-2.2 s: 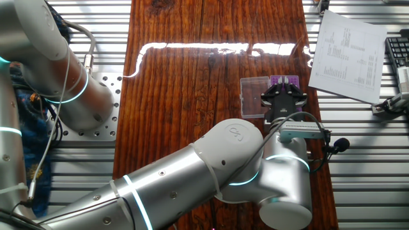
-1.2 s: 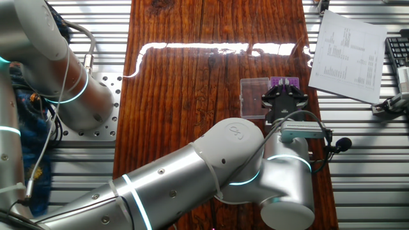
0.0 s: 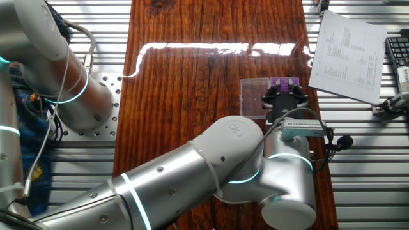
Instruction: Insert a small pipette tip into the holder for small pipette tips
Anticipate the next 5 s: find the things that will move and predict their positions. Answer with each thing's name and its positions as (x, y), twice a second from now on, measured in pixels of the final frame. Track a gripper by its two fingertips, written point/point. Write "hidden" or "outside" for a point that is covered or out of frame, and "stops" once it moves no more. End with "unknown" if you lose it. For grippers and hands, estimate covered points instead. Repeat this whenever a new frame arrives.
gripper: (279, 82)/(286, 82) (280, 82)/(287, 82) (278, 80)/(291, 81) (283, 74)/(287, 75) (289, 67)/(289, 67) (293, 65)/(293, 65) (294, 65)/(294, 65) (292, 66)/(292, 66) (291, 68)/(291, 68) (289, 73)/(289, 73) (289, 73)/(289, 73)

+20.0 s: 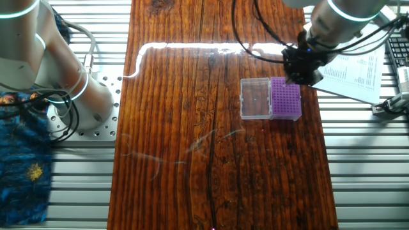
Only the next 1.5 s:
gripper: (287, 84)/(287, 84) (273, 87)/(273, 87) (264, 88)/(264, 88) (258, 89)/(258, 89)

